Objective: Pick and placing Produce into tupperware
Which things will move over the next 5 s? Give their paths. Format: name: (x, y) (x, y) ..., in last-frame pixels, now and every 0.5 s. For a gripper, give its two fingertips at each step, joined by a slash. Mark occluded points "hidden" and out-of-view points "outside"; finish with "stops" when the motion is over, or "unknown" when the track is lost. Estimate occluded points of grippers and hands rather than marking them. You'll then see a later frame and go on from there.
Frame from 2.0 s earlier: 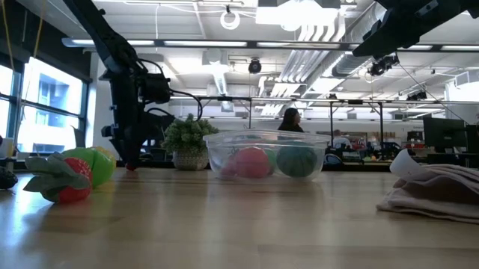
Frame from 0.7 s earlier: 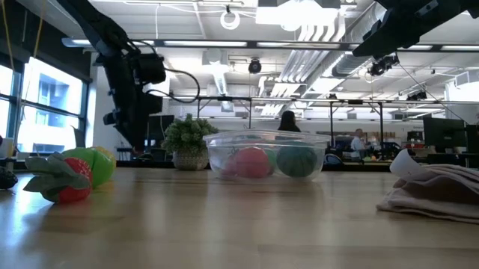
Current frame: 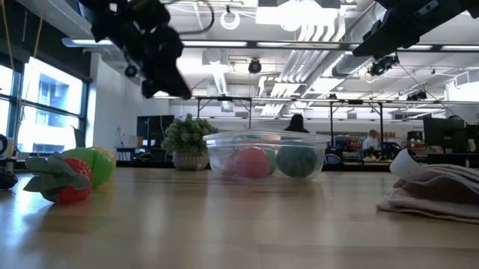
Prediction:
small red fruit: (183, 92) (224, 49) (251, 104) (248, 123) (246, 143) (246, 143) hidden hidden hidden hidden hidden
robot's left gripper: (187, 98)/(189, 93) (228, 54)/(229, 48) (252, 107)/(254, 103) (251, 150)/(254, 149) (251, 151)/(253, 151) (250, 151)/(254, 151) (247, 148)/(253, 147) (223, 100)/(225, 96) (171, 59)/(174, 59) (75, 95)/(89, 99) (98, 113)/(116, 114)

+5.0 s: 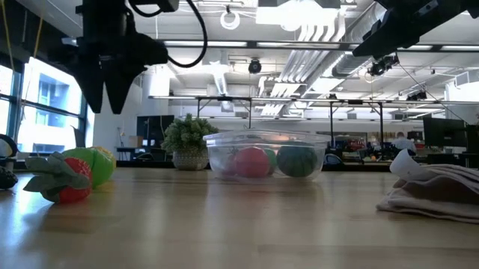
robot's left gripper: (98, 113)/(116, 114) (105, 113)/(127, 114) (94, 123)/(121, 125) (77, 140)/(105, 144) (83, 144)/(111, 147) (85, 149)/(113, 151) (78, 148)/(121, 152) (76, 165)/(120, 166) (79, 172)/(121, 172) (83, 175)/(111, 176) (87, 174)/(117, 174)

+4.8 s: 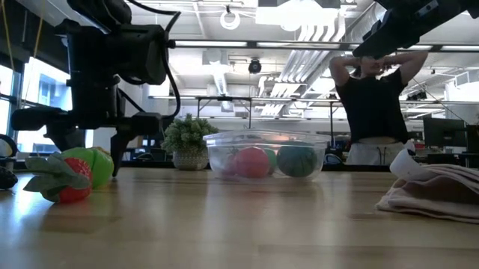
yellow round fruit: (96, 163) (109, 152) (166, 109) (235, 75) (249, 120) (248, 133) (248, 136) (251, 152) hidden hidden hidden
robot's left gripper: (82, 175)/(112, 176) (98, 165)/(127, 164) (160, 123)/(185, 118) (230, 91)/(252, 80) (245, 135)/(268, 126) (242, 148)/(265, 140) (243, 150)/(266, 143) (238, 150)/(271, 141) (239, 130)/(271, 118) (214, 104)/(243, 96) (187, 91)/(212, 87)

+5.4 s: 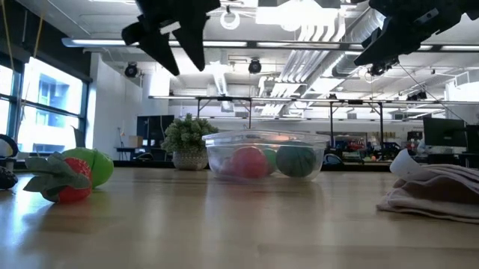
robot's left gripper: (179, 75)/(203, 71) (159, 74)/(181, 67) (126, 79)/(150, 64) (37, 96)/(86, 76) (54, 106)/(112, 78) (40, 126)/(113, 106) (56, 141)/(125, 131) (46, 156)/(117, 149) (47, 166)/(117, 159) (50, 178)/(119, 170) (50, 181)/(117, 174)

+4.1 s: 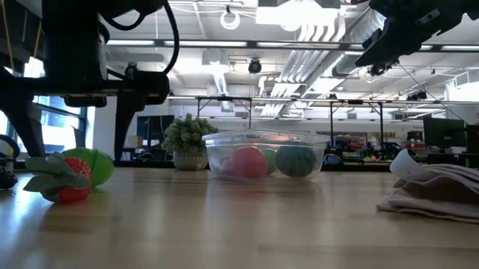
green lime: (86, 167) (84, 167) (82, 167) (79, 167) (81, 164) (121, 116) (196, 82) (252, 115) (267, 139) stops
robot's left gripper: (46, 171)/(116, 164) (51, 178)/(120, 170) (50, 186)/(114, 179) (52, 187)/(106, 182) (54, 187)/(106, 182) (96, 144)/(141, 136) (196, 80)/(227, 67) (234, 130)/(266, 122) (229, 137)/(260, 131) (198, 96)/(224, 90) (143, 73)/(166, 69)

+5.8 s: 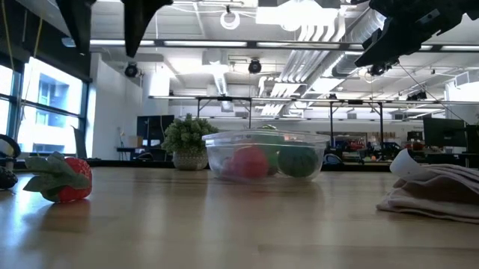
strawberry with green leaves: (61, 179) (61, 179) (61, 179) (61, 179) (61, 179) (61, 179) (61, 179) (61, 179) (63, 178) (68, 177) (141, 114)
robot's left gripper: (90, 57)/(130, 60) (65, 104)/(114, 107) (51, 146)/(106, 151) (31, 164)/(111, 172) (29, 180)/(109, 187) (30, 189)/(111, 194) (36, 187)/(115, 191) (38, 187)/(107, 191) (48, 189)/(88, 190) (50, 188)/(90, 190) (122, 124)/(152, 124)

